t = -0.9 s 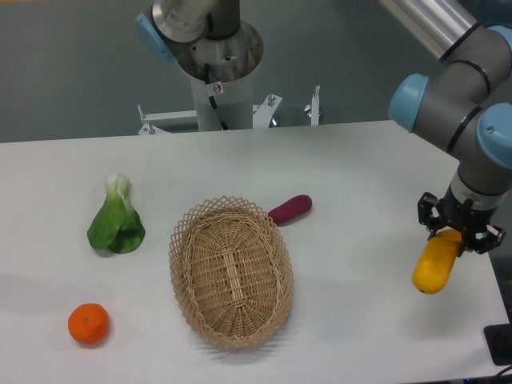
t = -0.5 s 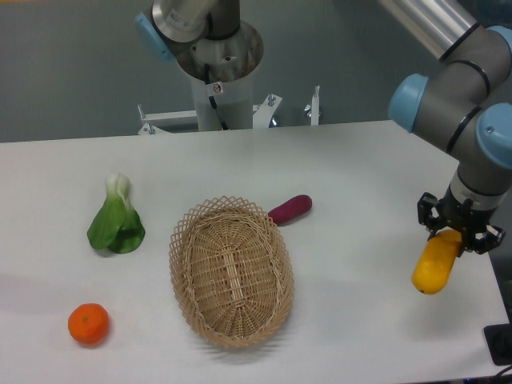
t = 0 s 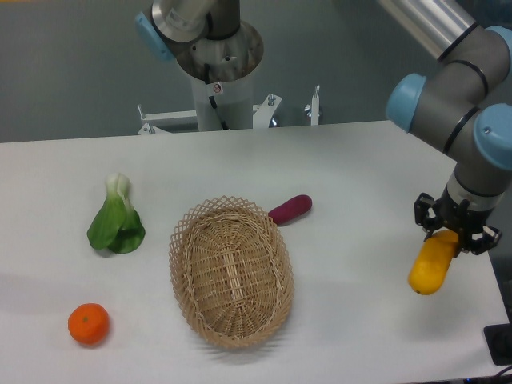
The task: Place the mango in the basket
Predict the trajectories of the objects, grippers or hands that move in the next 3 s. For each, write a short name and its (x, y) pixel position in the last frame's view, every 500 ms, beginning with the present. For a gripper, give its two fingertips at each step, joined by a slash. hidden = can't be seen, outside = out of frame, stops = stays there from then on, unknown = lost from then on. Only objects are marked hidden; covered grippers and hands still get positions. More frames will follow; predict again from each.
yellow mango: (433, 262) (378, 272) (282, 282) (239, 272) stops
gripper: (449, 248)/(437, 242) (396, 256)/(386, 249) (304, 267)/(295, 259) (263, 262)/(254, 251) (267, 271)/(239, 240) (358, 270)/(318, 244) (445, 255)/(399, 231)

